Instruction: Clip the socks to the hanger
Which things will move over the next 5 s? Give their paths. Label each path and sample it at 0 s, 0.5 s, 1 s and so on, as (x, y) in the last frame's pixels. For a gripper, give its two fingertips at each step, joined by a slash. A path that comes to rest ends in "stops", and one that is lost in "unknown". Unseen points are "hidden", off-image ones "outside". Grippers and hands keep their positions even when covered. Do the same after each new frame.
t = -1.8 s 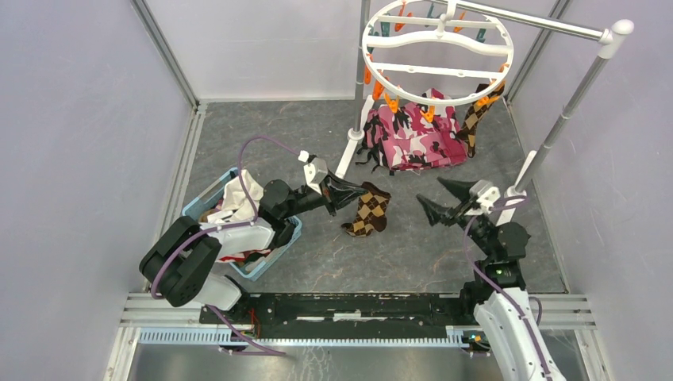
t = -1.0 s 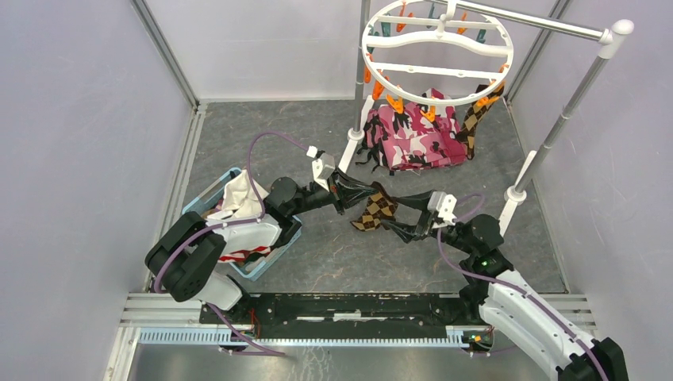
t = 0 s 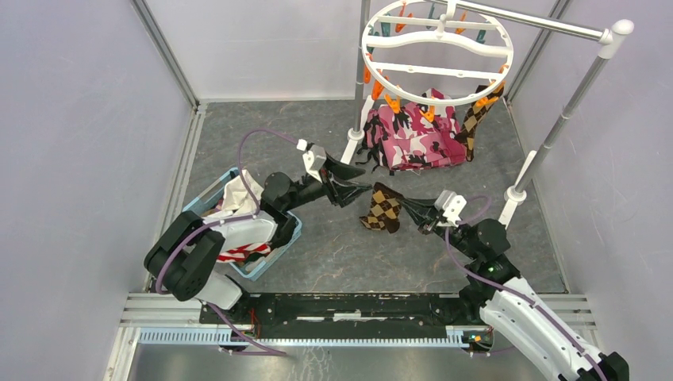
brown argyle sock: (383, 209) (403, 200) (407, 200) stops
brown argyle sock: (476, 119) (476, 119) (476, 120) (474, 118) (451, 119) (394, 116) (395, 105) (396, 104) (400, 105) (398, 110) hidden
round white clip hanger: (437, 54) (437, 54) (437, 54) (433, 54) (407, 57) (354, 54) stops
metal rack with white feet: (485, 107) (485, 107) (485, 107) (479, 107) (454, 107) (396, 105) stops
robot's left gripper: (365, 170)/(371, 184) (345, 119)/(365, 131) (347, 103)/(368, 110) (360, 94)/(364, 96) (334, 105)/(340, 106) (291, 105)/(296, 106) (279, 99)/(295, 101) (273, 116)/(294, 117) (290, 143)/(302, 147) (349, 159)/(370, 173) (382, 136)/(413, 150)
robot's right gripper: (397, 197)/(397, 197) (418, 186)/(418, 186) (424, 185)/(424, 185) (425, 186)/(425, 186) (426, 186)/(426, 186) (425, 186)/(425, 186) (426, 186)/(426, 186) (430, 183)/(430, 183) stops

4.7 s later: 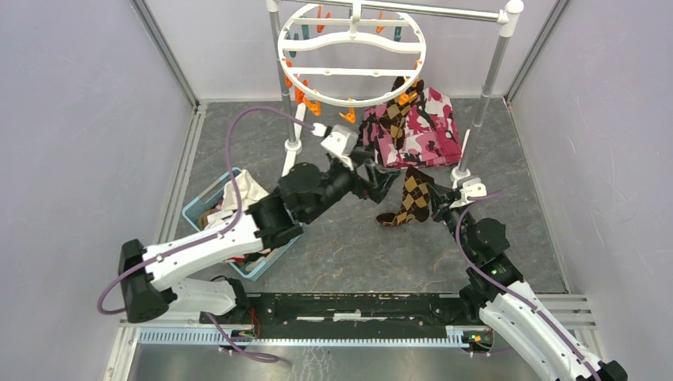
robot's left gripper: (371, 153)/(398, 168) (395, 123)/(426, 137) (399, 98)/(430, 108) (401, 94)/(429, 103) (402, 94)/(431, 104) (405, 90)/(432, 98) (408, 81)/(432, 88) (415, 78)/(421, 80) (411, 79)/(433, 86) (408, 75)/(432, 81) (405, 93)/(434, 103)

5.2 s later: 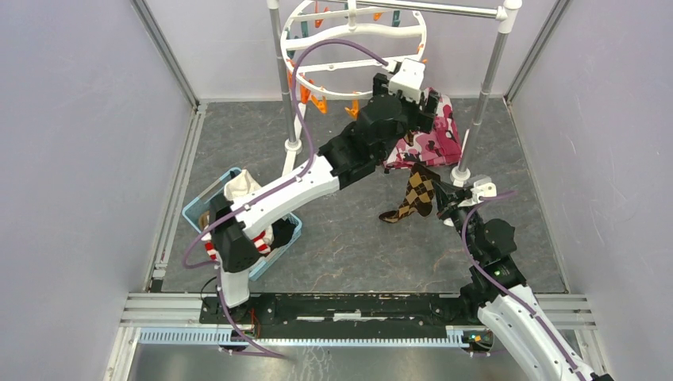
robot's left gripper: (400, 89)/(432, 100) (399, 98)/(432, 105) (400, 103)/(432, 112) (396, 98)/(429, 111) (401, 98)/(431, 111) (401, 90)/(429, 102) (402, 85)/(433, 98) (403, 84)/(428, 91) (414, 82)/(420, 83) (413, 86)/(415, 86) (408, 80)/(419, 82)

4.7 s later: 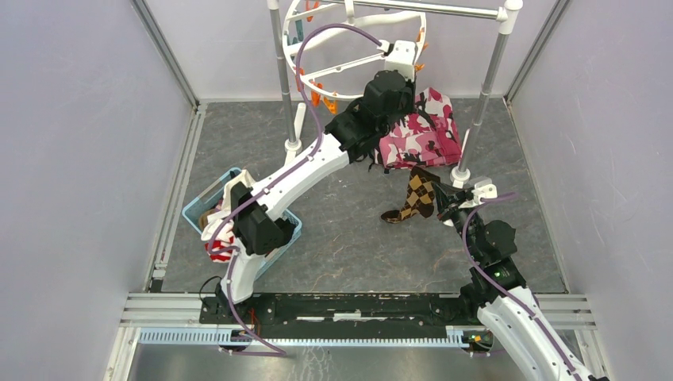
brown argyle sock: hidden hidden (402, 125) (402, 125) (403, 125) (401, 115) (396, 140) (379, 149) (374, 148) (377, 142) (372, 154)
round white clip hanger: (354, 48) (352, 53) (350, 58) (351, 56) (352, 55) (353, 55) (360, 52) (364, 54) stops
robot's left gripper: (412, 85)/(413, 85) (399, 97)/(425, 106) (345, 144)/(367, 170) (307, 132)/(318, 139) (298, 95)/(304, 90) (296, 85)/(304, 76) (299, 64)/(303, 59) (284, 69)/(295, 56) (272, 103)/(290, 111) (319, 125)/(328, 151) (344, 118)/(351, 147)
robot's right gripper: (433, 180)/(433, 180) (433, 180)/(433, 180) (429, 181)/(429, 181) (426, 182)/(426, 182) (426, 182)/(426, 182) (426, 182)/(426, 182) (427, 181)/(427, 181) (427, 181)/(427, 181) (422, 183)/(422, 183) stops

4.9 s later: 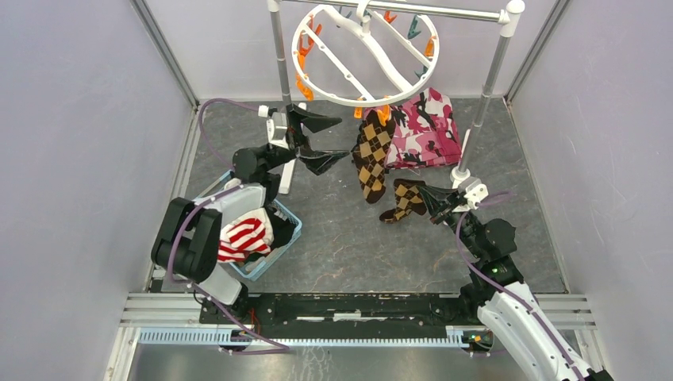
brown argyle sock: (371, 155) (377, 150) (384, 144) (389, 143) (392, 143) (392, 142) (397, 141) (399, 140) (400, 139) (406, 134) (407, 132)
robot's left gripper: (342, 120)/(348, 149) (352, 104)/(360, 132) (362, 102)/(369, 129) (366, 105)/(376, 132) (370, 106)/(383, 134) (371, 105)/(385, 132) (371, 103)/(386, 126) (373, 107)/(389, 131) (379, 107)/(398, 132) (380, 95)/(401, 117) (383, 96)/(403, 117)

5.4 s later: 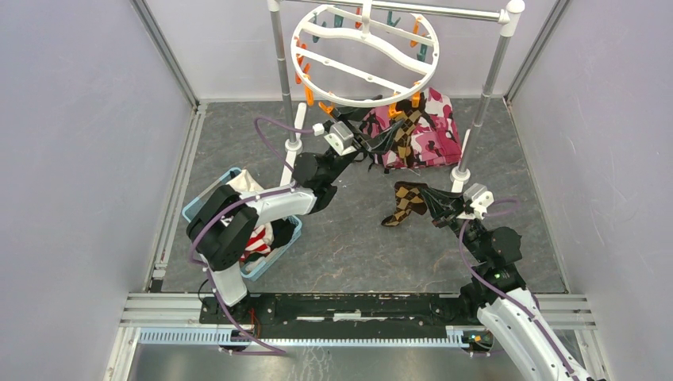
brown argyle sock: (407, 201) (407, 202) (407, 202) (407, 202) (407, 202) (407, 202) (404, 197) (393, 174) (386, 164) (385, 161) (385, 158)
robot's left gripper: (384, 97)/(404, 117) (385, 98)/(406, 119) (386, 99)/(407, 120) (393, 99)/(411, 116) (397, 99)/(411, 112) (401, 101)/(408, 108) (399, 103)/(405, 109) (395, 102)/(401, 108) (391, 100)/(396, 105) stops
robot's right gripper: (420, 184)/(420, 184) (420, 184)/(420, 184) (419, 185)/(419, 185) (420, 185)/(420, 185) (420, 185)/(420, 185) (420, 186)/(420, 186) (416, 177)/(416, 177) (404, 152)/(404, 152) (397, 136)/(397, 136) (397, 128)/(397, 128) (397, 128)/(397, 128)

